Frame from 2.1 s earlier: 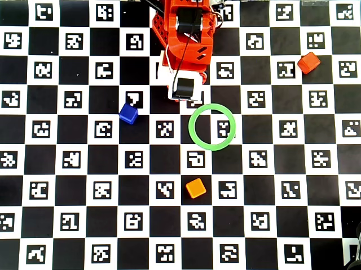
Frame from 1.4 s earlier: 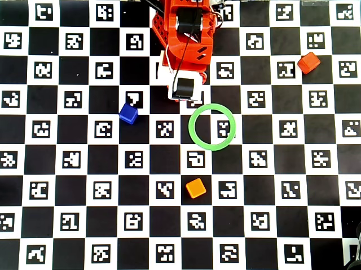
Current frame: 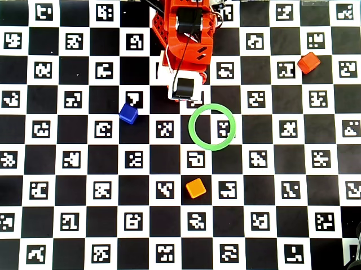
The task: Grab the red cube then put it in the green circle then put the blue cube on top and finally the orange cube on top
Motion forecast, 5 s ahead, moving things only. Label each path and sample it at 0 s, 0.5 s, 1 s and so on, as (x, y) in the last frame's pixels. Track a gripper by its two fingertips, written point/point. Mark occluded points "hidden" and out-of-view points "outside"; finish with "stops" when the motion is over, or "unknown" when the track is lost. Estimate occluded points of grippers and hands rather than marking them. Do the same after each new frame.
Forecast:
red robot gripper: (182, 100)/(177, 100) (185, 101)/(180, 101) (188, 97)/(183, 96) (223, 82)/(211, 77) (284, 75)/(258, 62) (313, 71)/(286, 55) (320, 68)/(296, 52) (325, 63)/(301, 47) (329, 71)/(301, 45) (328, 78)/(302, 52) (326, 82)/(301, 56)

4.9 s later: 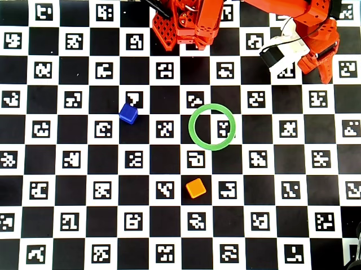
red cube: (309, 63) (309, 62) (309, 62) (314, 60) (304, 81) (280, 98) hidden hidden hidden hidden hidden
red robot gripper: (327, 83)/(301, 56) (322, 78)/(302, 56) (317, 74)/(302, 56) (322, 70)/(307, 53) (312, 92)/(298, 74) (279, 112)/(269, 93) (230, 128)/(226, 108) (218, 131)/(217, 111) (216, 135)/(216, 115) (214, 140)/(216, 115) (212, 145)/(215, 115)

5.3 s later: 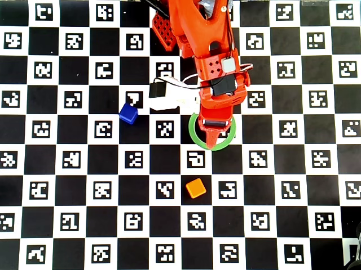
red robot gripper: (210, 148)/(215, 115) (209, 150)/(215, 113) (200, 157)/(210, 115) (161, 146)/(175, 108) (123, 134)/(141, 101) (117, 133)/(134, 101) (116, 135)/(133, 102) (118, 137)/(133, 104) (119, 137)/(133, 105) (121, 133)/(133, 105) (124, 128)/(133, 105)

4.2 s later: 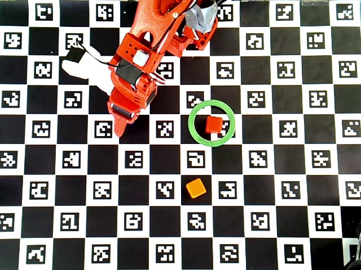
blue cube: hidden hidden (129, 113) hidden hidden hidden hidden (219, 120) (218, 121) (217, 122) (215, 123)
red robot gripper: (119, 136)/(133, 105) (122, 131)/(133, 105) (125, 125)/(133, 105) (135, 122)/(143, 103) (162, 123)/(167, 103) (197, 124)/(200, 104) (211, 128)/(212, 108) (220, 132)/(220, 111) (220, 133)/(219, 112) (219, 134)/(219, 113) (217, 135)/(217, 114)

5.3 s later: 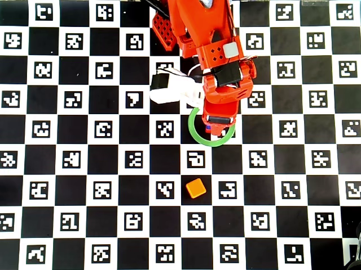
red robot gripper: (216, 135)/(217, 114) (214, 146)/(217, 114) (215, 153)/(221, 115) (217, 160)/(225, 116) (220, 172)/(232, 127) (214, 188)/(234, 149) (199, 197)/(226, 163) (181, 204)/(213, 176) (170, 207)/(205, 181) (170, 208)/(205, 183) (175, 208)/(204, 183)

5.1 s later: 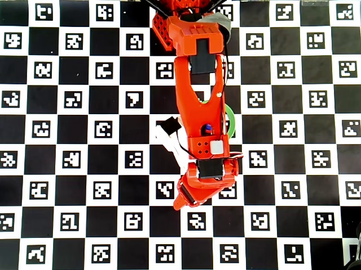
red robot gripper: (176, 208)/(203, 183) (178, 204)/(202, 182) (181, 196)/(202, 176) (183, 188)/(202, 171) (185, 181)/(201, 165) (194, 161)/(207, 143) (208, 140)/(215, 121) (221, 131)/(223, 111) (222, 132)/(221, 111) (218, 134)/(218, 113) (218, 134)/(218, 113)

